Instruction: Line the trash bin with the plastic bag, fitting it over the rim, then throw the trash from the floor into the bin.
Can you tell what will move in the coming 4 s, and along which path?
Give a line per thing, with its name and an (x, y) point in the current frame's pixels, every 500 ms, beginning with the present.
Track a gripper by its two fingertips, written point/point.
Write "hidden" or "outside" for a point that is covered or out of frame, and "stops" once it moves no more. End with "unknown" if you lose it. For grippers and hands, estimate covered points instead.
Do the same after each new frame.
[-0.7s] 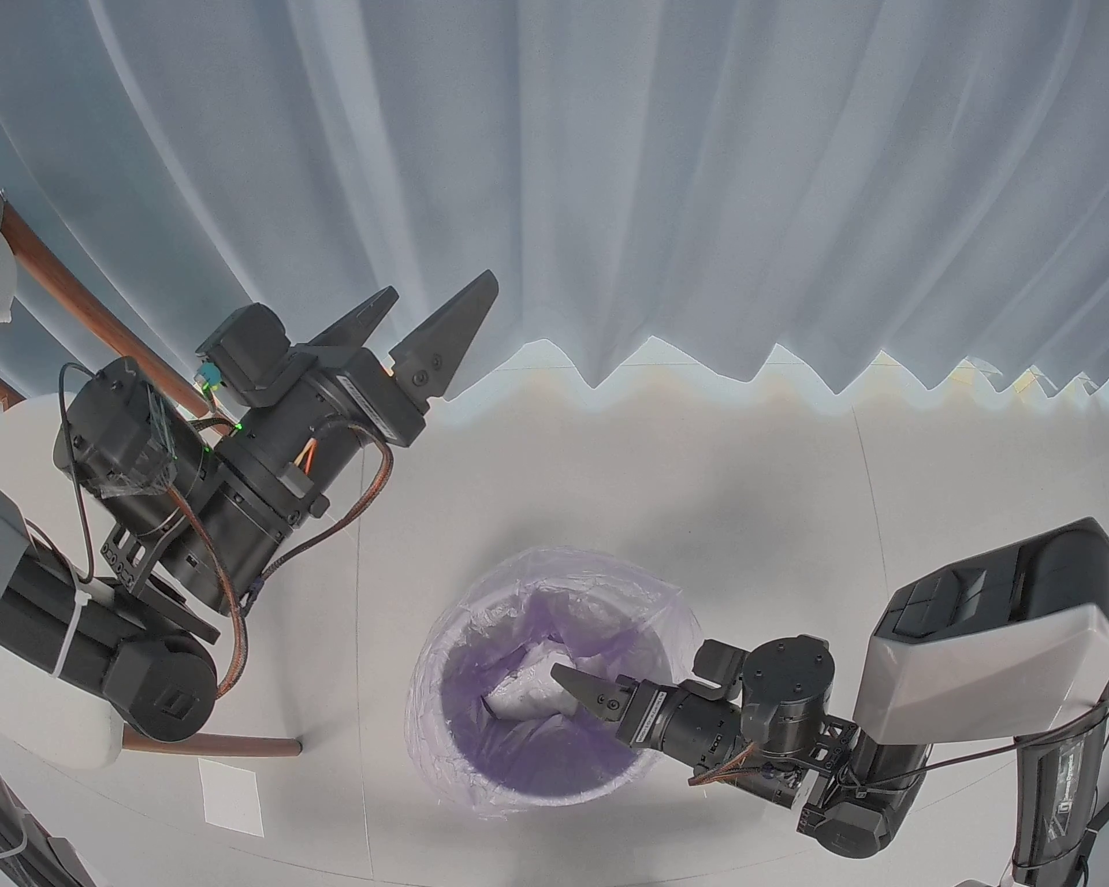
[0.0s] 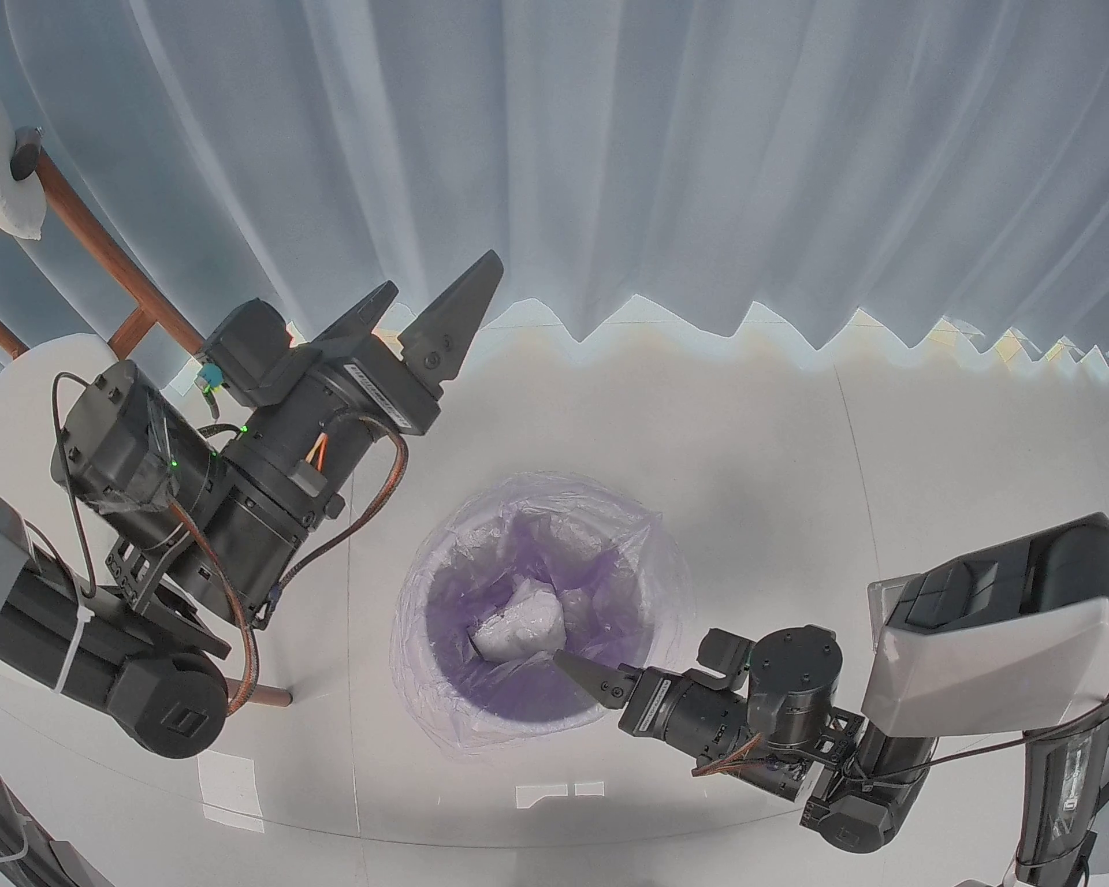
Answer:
small round trash bin: (534, 617) (557, 620) (581, 623) (605, 625) stops
purple plastic bag: (535, 610) (559, 613) (583, 616) (607, 619) stops
crumpled white trash: (520, 624) (540, 627) (559, 629) (579, 632) stops
robot's left gripper: (390, 287)/(489, 261) (365, 237)/(472, 203) (174, 219)/(251, 161) outside (44, 725)/(118, 767) (42, 739)/(117, 775) (55, 746)/(135, 791) stops
robot's right gripper: (562, 660)/(623, 674) (648, 547)/(714, 562) (899, 505)/(947, 521) (1105, 590)/outside (1035, 743)/(1090, 703) (1036, 745)/(1095, 705) (1039, 749)/(1098, 704) (1043, 744)/(1100, 704) (1049, 737)/(1105, 704)

